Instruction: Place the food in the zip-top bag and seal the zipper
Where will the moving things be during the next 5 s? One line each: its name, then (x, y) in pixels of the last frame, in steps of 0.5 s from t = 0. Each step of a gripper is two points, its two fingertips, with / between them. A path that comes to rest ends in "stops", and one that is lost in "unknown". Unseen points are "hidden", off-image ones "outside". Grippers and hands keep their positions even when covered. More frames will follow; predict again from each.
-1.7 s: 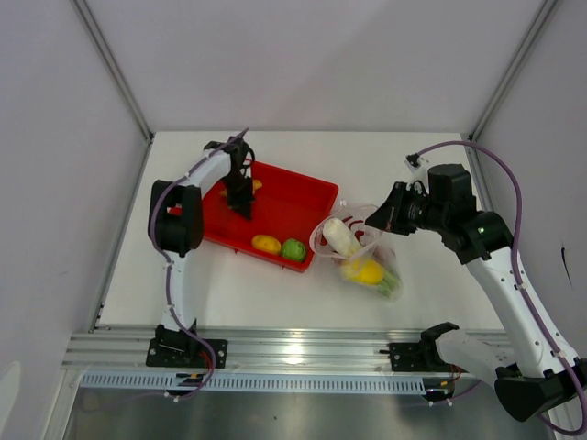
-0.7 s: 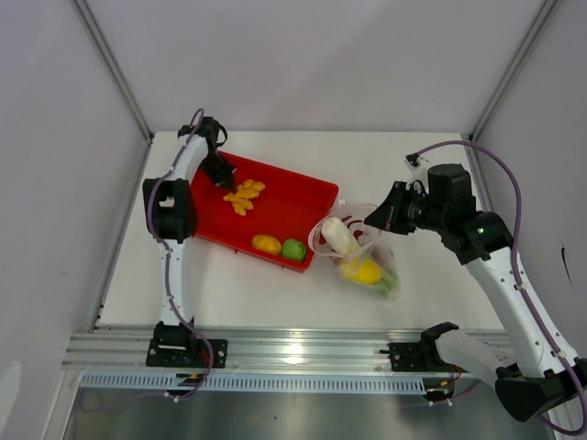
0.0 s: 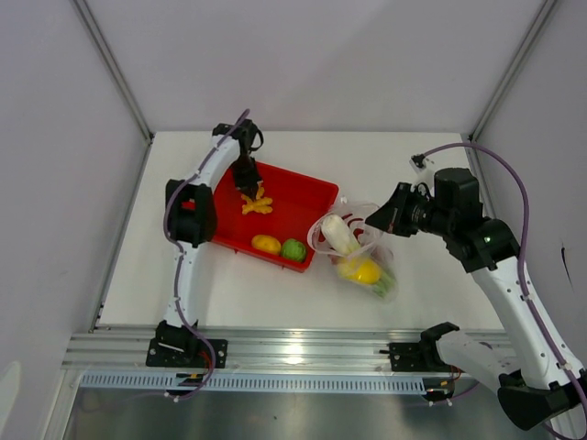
orange ginger root: (257, 200) (256, 202) (255, 203) (255, 203) (255, 203) (255, 203) (255, 203) (255, 203) (255, 203) (259, 214) (263, 221)
robot's left gripper: (254, 201)/(254, 201) (240, 200)/(252, 197) (229, 200)/(243, 200) (221, 193)/(235, 199) (225, 182)/(252, 185) (237, 190)/(264, 182) (243, 201)/(269, 191) (239, 200)/(265, 191) (241, 208)/(265, 202) (254, 222)/(271, 218) (257, 229)/(273, 225)

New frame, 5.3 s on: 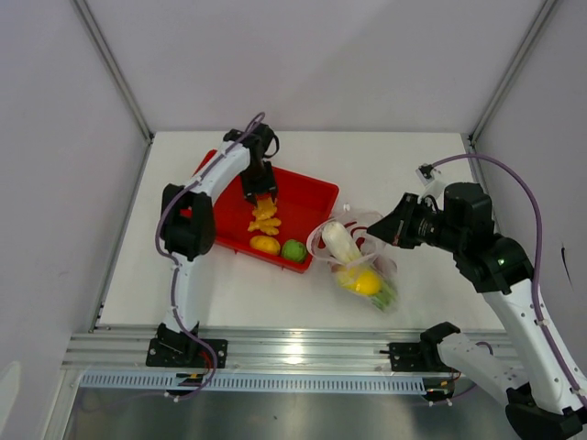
yellow-orange mango: (265, 245) (265, 245) (265, 245) (266, 244) (267, 246) (268, 244) (271, 240) (274, 238) (274, 226) (291, 205) (343, 201)
robot's left gripper: (259, 206)/(272, 203) (255, 176)/(266, 172) (251, 230)/(275, 225) (253, 245)/(278, 242) (255, 248)/(281, 246) (263, 252)/(275, 251) (258, 247)/(283, 245) (263, 241)/(286, 239) (266, 240)/(284, 238) (266, 202)/(286, 199) (339, 201)/(355, 203)

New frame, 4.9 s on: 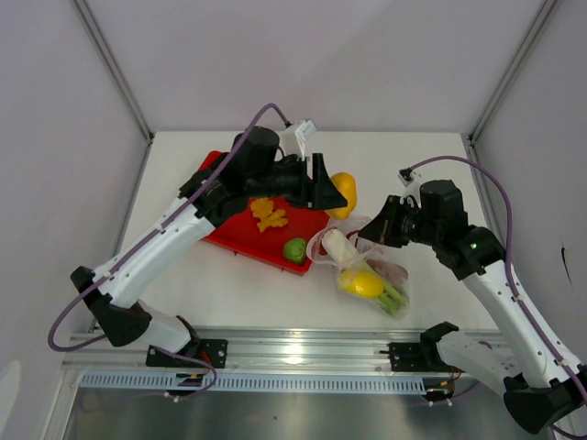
clear zip-top bag: (360, 264) (355, 256) (375, 248) (373, 245) (358, 250) (351, 250) (371, 259) (380, 266) stops
yellow-orange mango: (341, 195) (348, 219) (357, 228) (366, 229) (378, 244) (376, 250) (400, 262) (410, 268) stops
robot's left gripper: (329, 199)/(345, 201) (339, 223)/(355, 224) (349, 239)/(364, 241) (330, 227)/(357, 232) (306, 221)/(334, 227) (293, 198)/(323, 201) (280, 244)/(310, 244) (285, 246)/(314, 245) (284, 244)/(308, 242) (286, 250)/(308, 248) (291, 249)/(309, 248)
robot's right gripper: (359, 233)/(359, 233) (365, 223)/(365, 223) (364, 211)/(364, 211) (367, 208)/(367, 208) (362, 215)/(362, 215) (368, 220)/(368, 220) (382, 226)/(382, 226) (387, 231)/(387, 231) (384, 234)/(384, 234) stops

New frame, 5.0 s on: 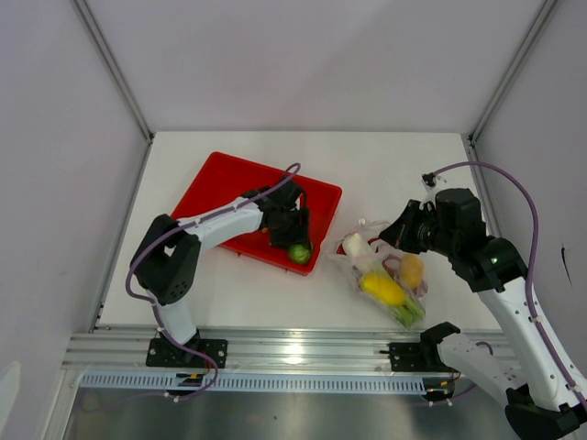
clear zip-top bag: (381, 269) (379, 270) (376, 269) (370, 262) (366, 244) (355, 242) (343, 248) (364, 257) stops
yellow-orange mango: (412, 270) (410, 270) (406, 269) (398, 262) (389, 242) (376, 243) (366, 249) (398, 261) (395, 259) stops
round green vegetable: (300, 251) (301, 221) (336, 220) (356, 231) (364, 238) (360, 236) (356, 244) (384, 256) stops
robot's left gripper: (290, 249)/(309, 248) (280, 217)/(300, 216) (326, 213)/(340, 217) (345, 226)/(359, 231) (350, 235)/(364, 241) (342, 227)/(368, 236) (293, 208)/(324, 216) (270, 201)/(301, 200) (262, 217)/(288, 207) (252, 224)/(273, 205) (250, 219)/(270, 200)
robot's right gripper: (381, 234)/(381, 234) (380, 235)/(380, 235) (375, 234)/(375, 234) (374, 228)/(374, 228) (376, 212)/(376, 212) (374, 212)/(374, 212) (368, 220)/(368, 220) (374, 224)/(374, 224) stops

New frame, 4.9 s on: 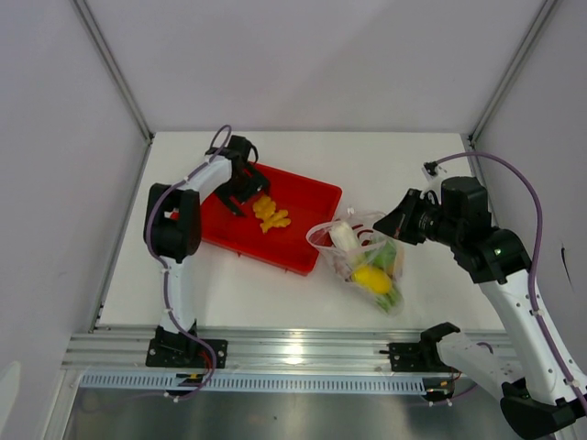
clear zip-top bag: (360, 258) (360, 258) (360, 258) (360, 258) (363, 260) (368, 264) (369, 267) (364, 267) (359, 262) (355, 260) (355, 252)
orange ginger root: (271, 215) (284, 212) (297, 207) (301, 210) (297, 214) (288, 195) (296, 186) (326, 204) (337, 218) (343, 222) (348, 227)
yellow-orange mango: (393, 259) (393, 259) (392, 260) (393, 262) (397, 263) (402, 266) (403, 267) (396, 266) (390, 263) (386, 262) (385, 254)
round green vegetable: (382, 254) (382, 254) (381, 255) (382, 256) (385, 259) (387, 260) (386, 261) (381, 261) (377, 258) (373, 257) (372, 248)
robot's left gripper: (247, 216)/(267, 197) (269, 218)/(287, 199) (287, 206)/(292, 200) (293, 205)/(297, 201) (287, 214)/(290, 210) (277, 192)/(280, 189) (281, 178)/(283, 176) (317, 196)/(320, 196) (330, 207)/(333, 208) (336, 212)/(339, 213) (340, 222)/(343, 224)
robot's right gripper: (376, 225)/(376, 225) (376, 225)/(376, 225) (377, 226)/(377, 226) (378, 226)/(378, 226) (377, 228)/(377, 228) (376, 229)/(376, 229) (370, 230)/(370, 230) (364, 231)/(364, 231) (366, 228)/(366, 228) (362, 224)/(362, 224) (365, 212)/(365, 212)

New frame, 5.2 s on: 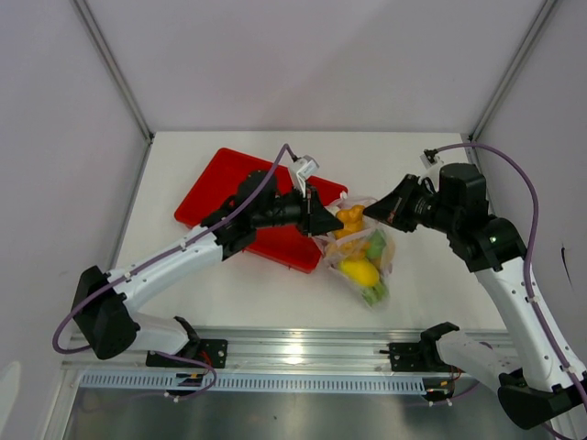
clear zip-top bag: (356, 248) (354, 243) (347, 250) (368, 261) (362, 256) (356, 252) (358, 250) (368, 253) (352, 247) (341, 244) (339, 245)
orange ginger root: (349, 229) (351, 228) (352, 241) (364, 253) (361, 252) (358, 250) (367, 248) (376, 254) (361, 250) (352, 249) (351, 250)
yellow-orange mango: (384, 250) (377, 243) (370, 258) (399, 267) (390, 267) (380, 268) (377, 266) (384, 265) (367, 263) (359, 257) (360, 254)
round green vegetable: (372, 245) (370, 242) (360, 254) (387, 258) (383, 258) (379, 258) (371, 258) (374, 258) (357, 251) (347, 249) (347, 250)
robot's left gripper: (341, 223)/(343, 225) (329, 216)/(348, 230) (300, 199)/(325, 210) (294, 214)/(321, 221) (300, 222)/(313, 223) (324, 228)/(324, 228) (363, 226)/(363, 226) (353, 231)/(353, 231) (345, 235)/(345, 235) (326, 224)/(326, 224) (322, 227)/(322, 227)
robot's right gripper: (365, 210)/(365, 210) (364, 211)/(364, 211) (362, 219)/(362, 219) (363, 222)/(363, 222) (362, 222)/(362, 222) (363, 222)/(363, 222) (375, 223)/(375, 223) (375, 232)/(375, 232) (366, 229)/(366, 229) (345, 223)/(345, 223) (335, 217)/(337, 218)

